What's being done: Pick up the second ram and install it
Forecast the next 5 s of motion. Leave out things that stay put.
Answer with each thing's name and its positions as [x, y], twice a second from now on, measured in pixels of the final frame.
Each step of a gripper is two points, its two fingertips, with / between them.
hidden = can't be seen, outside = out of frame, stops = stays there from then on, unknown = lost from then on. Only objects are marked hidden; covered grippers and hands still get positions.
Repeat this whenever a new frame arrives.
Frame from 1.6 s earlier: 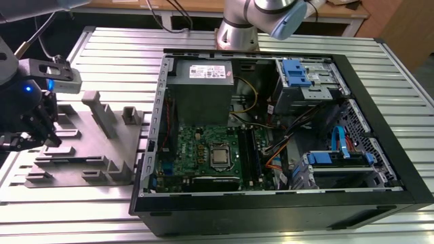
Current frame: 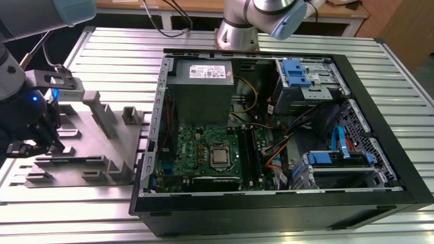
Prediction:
gripper: [60, 151]/[60, 151] [61, 153]/[61, 153] [62, 154]/[62, 154] [63, 156]/[63, 156] [63, 156]/[63, 156] [64, 155]/[63, 157] [65, 153]/[62, 160] [65, 152]/[62, 160] [66, 153]/[63, 160] stops

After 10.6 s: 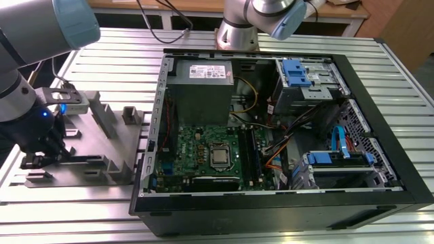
RAM stick: [70, 160] [69, 159] [69, 159] [68, 158] [66, 157] [63, 154] [59, 150] [55, 145] [51, 141] [46, 136] [42, 132]
gripper: [66, 159]/[66, 159] [65, 159]/[65, 159] [65, 158]/[65, 158] [65, 158]/[65, 158] [64, 157]/[64, 157] [61, 155]/[61, 155] [57, 151]/[57, 151] [52, 146]/[52, 146] [47, 141]/[47, 141] [43, 136]/[43, 136] [39, 132]/[39, 132]

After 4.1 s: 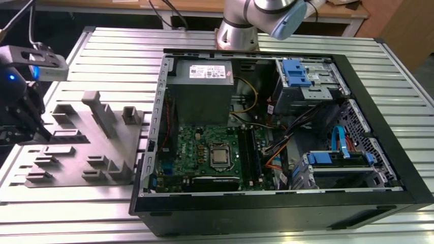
RAM stick: [50, 140] [46, 135] [41, 131] [36, 126] [30, 120] [23, 113] [15, 105] [12, 100] [10, 97] [11, 94] [24, 95]
gripper: [46, 140]/[46, 140] [42, 135]/[42, 135] [38, 131]/[38, 131] [32, 125]/[32, 125] [26, 119]/[26, 119] [20, 112]/[20, 112] [13, 105]/[13, 105] [6, 97]/[6, 97] [2, 93]/[2, 93] [5, 93]/[5, 93] [16, 93]/[16, 93]

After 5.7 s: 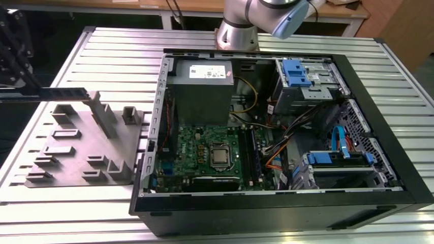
RAM stick: [41, 95] [54, 95] [67, 95] [80, 96] [94, 96] [108, 96] [121, 96] [134, 96] [149, 96] [164, 96] [179, 96]
gripper: [34, 94]/[34, 94] [47, 94]/[47, 94] [60, 94]/[60, 94] [74, 94]/[74, 94] [88, 94]/[88, 94] [101, 94]/[101, 94] [114, 94]/[114, 94] [128, 95]/[128, 95] [143, 95]/[143, 95] [158, 95]/[158, 95] [173, 95]/[173, 95]

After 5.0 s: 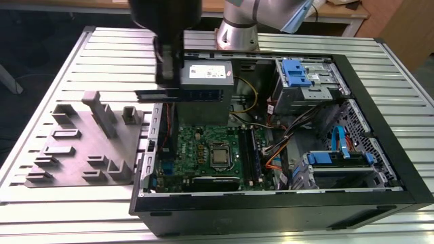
RAM stick: [179, 96] [191, 96] [208, 97] [222, 97] [235, 97] [238, 99] [241, 100] [244, 102] [246, 104] [247, 106] [246, 110]
gripper: [173, 95]/[173, 95] [187, 95]/[187, 95] [201, 96]/[201, 96] [216, 96]/[216, 96] [230, 96]/[230, 96] [233, 96]/[233, 96] [236, 96]/[236, 96] [240, 98]/[240, 98] [244, 101]/[244, 101] [243, 105]/[243, 105] [243, 108]/[243, 108]

